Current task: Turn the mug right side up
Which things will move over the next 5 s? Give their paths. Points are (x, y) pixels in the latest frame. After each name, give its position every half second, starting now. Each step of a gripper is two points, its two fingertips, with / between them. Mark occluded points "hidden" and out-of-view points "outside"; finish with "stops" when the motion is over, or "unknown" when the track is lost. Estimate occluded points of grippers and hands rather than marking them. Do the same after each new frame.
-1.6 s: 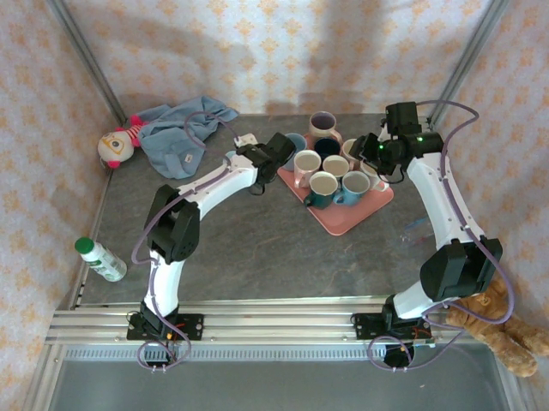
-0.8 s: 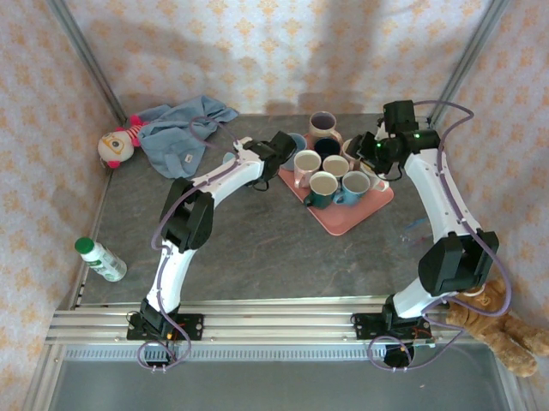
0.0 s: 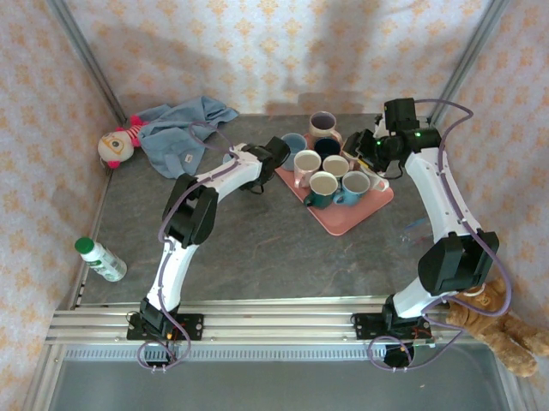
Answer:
light blue mug: (240, 167) (241, 168) (243, 168) (245, 165) (247, 158) (254, 150) (256, 146) (256, 144) (256, 143) (258, 145) (271, 153)
robot's left gripper: (239, 180)/(247, 175) (240, 176)/(243, 175) (244, 175)/(246, 174) (243, 168)/(246, 166) (247, 159)/(248, 156) (253, 150)/(254, 147) (254, 146)/(254, 143) (255, 145)/(256, 142) (255, 148)/(256, 138) (255, 154)/(260, 130) (238, 159)/(252, 135)
robot's right gripper: (346, 151)/(358, 160) (346, 151)/(358, 160) (347, 156)/(359, 165) (340, 162)/(349, 173) (311, 160)/(314, 178) (282, 151)/(281, 169) (269, 146)/(267, 163) (260, 143)/(259, 149) (260, 144)/(259, 147) (264, 148)/(264, 151) (278, 155)/(280, 157)

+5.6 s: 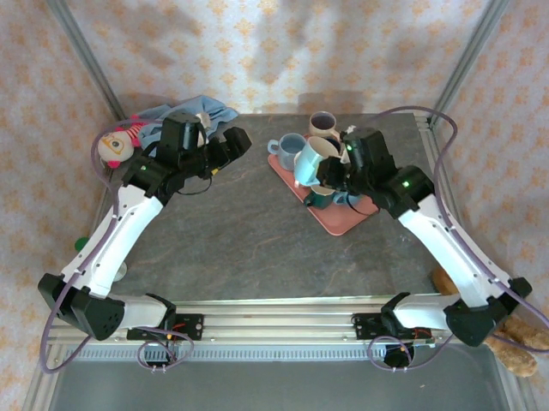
light blue mug: (314, 162) (338, 177) (340, 200) (340, 214) stops
robot's left gripper: (223, 158)/(247, 141) (218, 161)/(245, 151) (213, 171)/(242, 164) (213, 173)/(241, 167) (212, 177)/(240, 171) (209, 177)/(238, 170) (187, 168)/(221, 165) (141, 190)/(174, 183) (151, 196)/(182, 189) (161, 195)/(191, 191) (161, 195)/(191, 191)
robot's right gripper: (320, 170)/(323, 170) (346, 187)/(348, 186) (350, 216)/(352, 215) (352, 225)/(354, 224) (348, 224)/(350, 223) (343, 224)/(357, 218) (356, 178)/(391, 174) (402, 174)/(432, 187) (391, 179)/(417, 191) (379, 183)/(406, 193) (379, 183)/(406, 192)

